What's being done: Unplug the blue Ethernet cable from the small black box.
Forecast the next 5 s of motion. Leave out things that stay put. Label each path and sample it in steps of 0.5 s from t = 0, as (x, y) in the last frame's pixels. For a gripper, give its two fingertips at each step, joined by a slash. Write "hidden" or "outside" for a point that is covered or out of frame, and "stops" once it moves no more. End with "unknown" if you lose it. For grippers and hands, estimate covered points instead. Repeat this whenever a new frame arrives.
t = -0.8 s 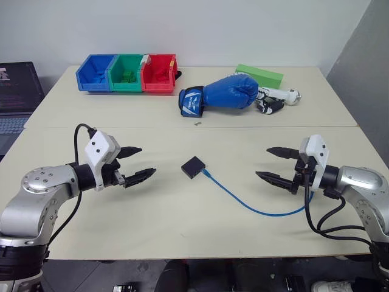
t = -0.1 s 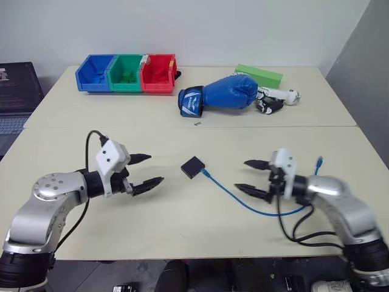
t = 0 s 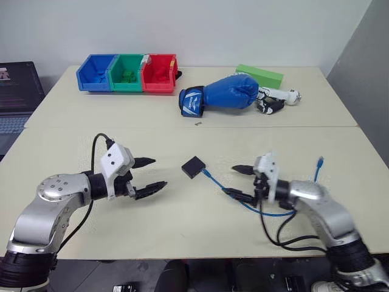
small black box: (193, 167) (193, 167) (191, 166) (188, 174) (186, 178) (184, 180) (186, 181) stops
blue Ethernet cable: (267, 195) (267, 195) (264, 195) (269, 187) (270, 184) (269, 183) (271, 185) stops
left gripper: (156, 161)/(168, 182) (161, 169)/(167, 194) (160, 167)/(167, 192) (176, 174)/(183, 189) (183, 176)/(187, 186) (187, 178)/(188, 182) (189, 179)/(191, 184) stops
right gripper: (232, 168)/(221, 189) (215, 165)/(201, 182) (207, 169)/(204, 173) (205, 167)/(205, 172) (203, 167)/(204, 172) (201, 167)/(202, 172) (205, 165)/(204, 176) (210, 162)/(207, 181) (204, 163)/(201, 179) (203, 165)/(199, 179) (202, 167)/(199, 178)

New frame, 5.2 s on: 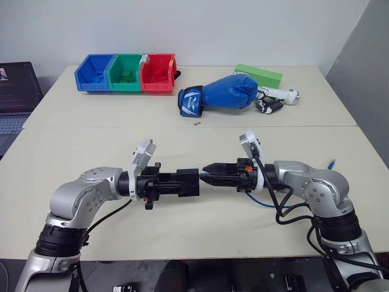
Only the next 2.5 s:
small black box: (188, 182) (189, 182) (181, 175) (179, 174) (160, 152) (144, 141)
blue Ethernet cable: (272, 187) (273, 187) (283, 192) (306, 173) stops
left gripper: (191, 181)/(193, 186) (192, 180)/(194, 185) (184, 174)/(186, 178) (182, 173)/(184, 177) (160, 150)/(164, 154) (145, 139)/(150, 142)
right gripper: (202, 169)/(199, 178) (202, 172)/(201, 176) (221, 170)/(219, 174) (267, 134)/(266, 137) (247, 131)/(238, 148) (232, 136)/(221, 158)

